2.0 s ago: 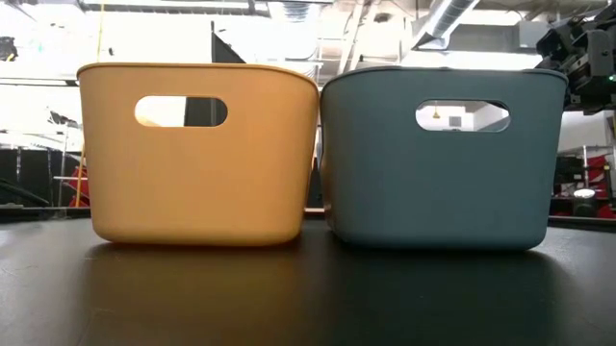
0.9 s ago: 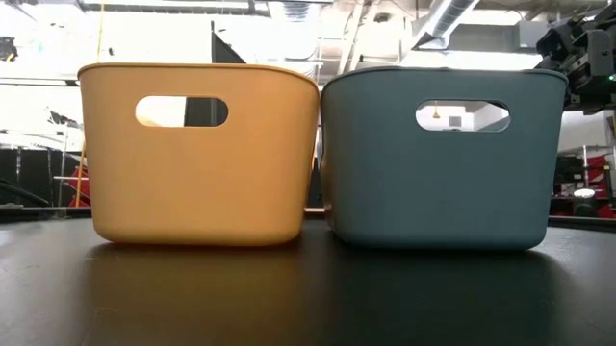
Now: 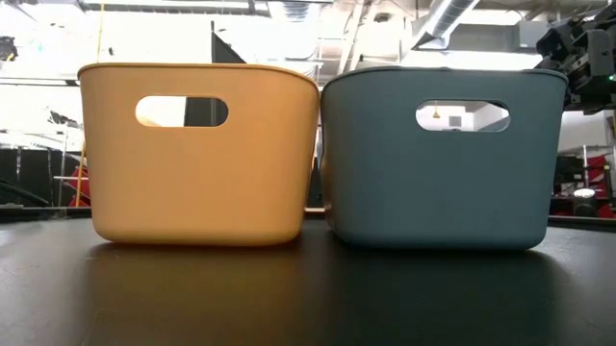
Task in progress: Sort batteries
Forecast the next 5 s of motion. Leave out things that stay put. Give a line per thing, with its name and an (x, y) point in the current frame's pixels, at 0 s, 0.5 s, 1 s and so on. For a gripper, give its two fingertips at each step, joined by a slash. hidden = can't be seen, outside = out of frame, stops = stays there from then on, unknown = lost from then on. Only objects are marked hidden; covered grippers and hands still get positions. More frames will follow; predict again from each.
left gripper: outside (183, 31)/(198, 28) (130, 36)/(140, 30) (64, 42)/(67, 34) outside outside outside outside outside outside outside

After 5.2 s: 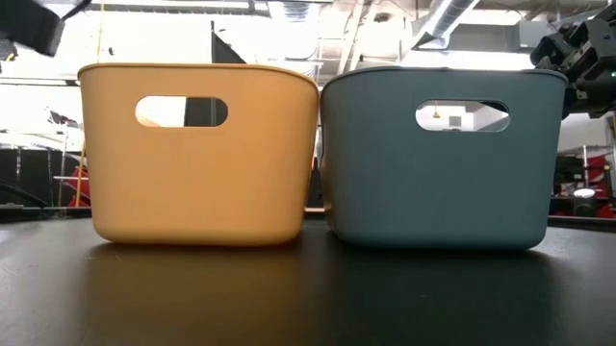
copper and black battery: hidden hidden hidden hidden hidden hidden hidden (14, 147) (56, 122) (124, 81) hidden
left gripper: outside outside outside outside outside outside outside (1, 156)/(9, 152) (44, 132)/(52, 128) (116, 92)/(123, 88) (177, 69)/(186, 52)

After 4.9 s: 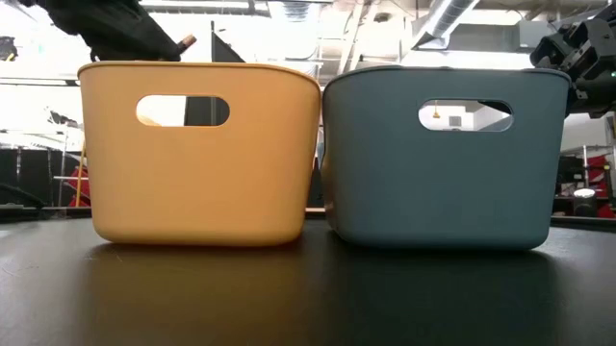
left gripper: (173, 60)/(180, 56) (78, 45)/(118, 36) outside outside outside outside outside outside outside outside outside

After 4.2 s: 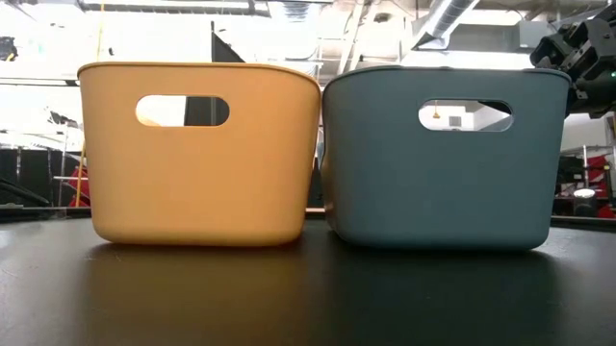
left gripper: outside outside outside outside outside outside (200, 57)/(218, 47) (192, 71)/(206, 63) (200, 75)/(214, 68) (223, 69)/(235, 64) (229, 68)/(238, 62)
right gripper: (502, 110)/(477, 100) (502, 110)/(477, 100) (502, 110)/(477, 100) (502, 110)/(477, 100) (503, 103)/(479, 96) (505, 70)/(489, 74) (508, 30)/(495, 46) (485, 39)/(468, 66) (577, 58)/(562, 12) outside outside

